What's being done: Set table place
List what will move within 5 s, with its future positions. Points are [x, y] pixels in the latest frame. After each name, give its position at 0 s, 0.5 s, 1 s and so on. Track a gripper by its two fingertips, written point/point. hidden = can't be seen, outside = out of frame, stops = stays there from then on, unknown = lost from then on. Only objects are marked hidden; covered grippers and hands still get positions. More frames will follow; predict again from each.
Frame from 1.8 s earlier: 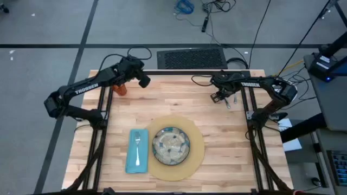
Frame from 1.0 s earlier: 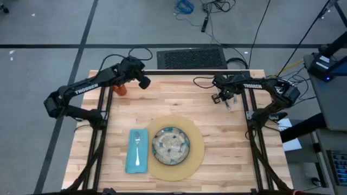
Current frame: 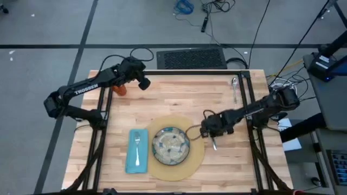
silver knife: [211, 132] [210, 144] [210, 145] [210, 144] [211, 142] [212, 142] [212, 142] [211, 142] [210, 144] [209, 145] [209, 146]
right gripper: [211, 136]/[214, 135] [209, 148]/[212, 147] [209, 149]/[212, 149] [209, 148]/[212, 148] [209, 147]/[213, 147] [210, 146]/[214, 146] [210, 146]/[213, 146] [210, 147]/[213, 147] [209, 148]/[212, 148] [208, 150]/[212, 149] [207, 151]/[212, 150]

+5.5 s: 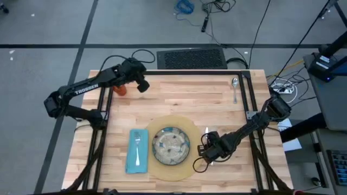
silver spoon: [235, 90] [235, 90] [235, 90] [235, 90] [235, 90] [235, 90] [233, 91] [228, 93] [222, 115] [223, 148] [223, 144]
right gripper: [206, 151]/[214, 151] [207, 145]/[217, 146] [216, 123]/[227, 124] [226, 101]/[236, 102] [230, 93]/[239, 93] [232, 93]/[237, 93] [231, 93]/[235, 93] [227, 95]/[230, 95] [220, 118]/[223, 118] [222, 151]/[224, 150] [222, 147]/[225, 147]

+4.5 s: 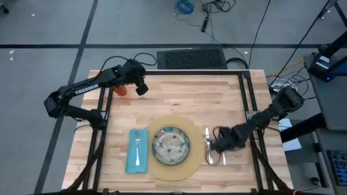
left gripper: [137, 77]/[127, 84] [137, 77]/[127, 84] [137, 77]/[127, 84] [137, 77]/[127, 84] [137, 77]/[127, 84] [136, 78]/[127, 85] [133, 81]/[124, 87] [128, 84]/[118, 91] [125, 76]/[114, 82] [124, 79]/[113, 87] [124, 81]/[113, 89]
right gripper: [222, 151]/[224, 150] [222, 147]/[225, 147] [219, 146]/[222, 145] [218, 147]/[222, 147] [217, 146]/[223, 146] [215, 142]/[224, 142] [204, 116]/[214, 115] [204, 100]/[213, 101] stops

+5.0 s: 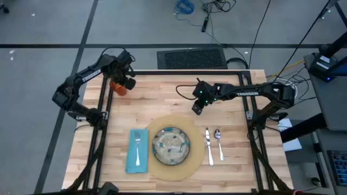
orange cup: [119, 87] [119, 87] [119, 87] [119, 87] [127, 89] [148, 95] [162, 103] stops
left gripper: [124, 81]/[113, 89] [122, 82]/[114, 89] [121, 83]/[115, 89] [120, 83]/[115, 89] [129, 86]/[124, 90] [151, 93]/[145, 95] [164, 100]/[159, 101] [166, 101]/[160, 102] [169, 100]/[157, 101] [164, 94]/[147, 93] [128, 88]/[126, 92]
right gripper: [204, 102]/[213, 104] [204, 102]/[213, 104] [204, 102]/[213, 104] [204, 102]/[213, 104] [204, 102]/[213, 104] [204, 102]/[212, 104] [204, 102]/[212, 104] [204, 102]/[212, 104] [204, 102]/[212, 104] [204, 102]/[212, 104] [189, 102]/[201, 102]

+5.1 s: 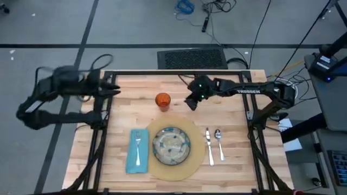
orange cup: [163, 102] [163, 102] [163, 102] [170, 103] [189, 106] [199, 110] stops
left gripper: [120, 87]/[121, 92] [124, 90]/[126, 97] [127, 90]/[131, 97] [128, 90]/[131, 97] [128, 89]/[132, 97] [130, 87]/[133, 95] [132, 88]/[136, 95] [133, 88]/[137, 95] [133, 87]/[137, 94] [129, 84]/[133, 91] [119, 81]/[124, 87]
right gripper: [185, 101]/[198, 102] [172, 93]/[183, 96] [164, 95]/[173, 97] [169, 101]/[176, 103] [188, 104]/[194, 106] [198, 109]/[204, 111] [198, 111]/[205, 113] [196, 111]/[205, 113] [202, 103]/[212, 106] [209, 113]/[215, 117] [214, 125]/[217, 131]

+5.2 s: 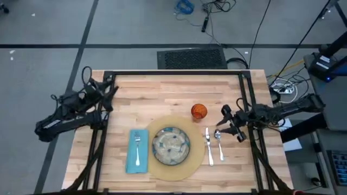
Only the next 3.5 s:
left gripper: [114, 81]/[119, 86] [122, 89]/[126, 96] [131, 98]/[133, 105] [135, 102]/[137, 109] stops
right gripper: [216, 125]/[220, 131] [215, 124]/[218, 130] [213, 123]/[216, 129] [213, 120]/[215, 126] [216, 116]/[217, 122] [217, 119]/[219, 124] stops

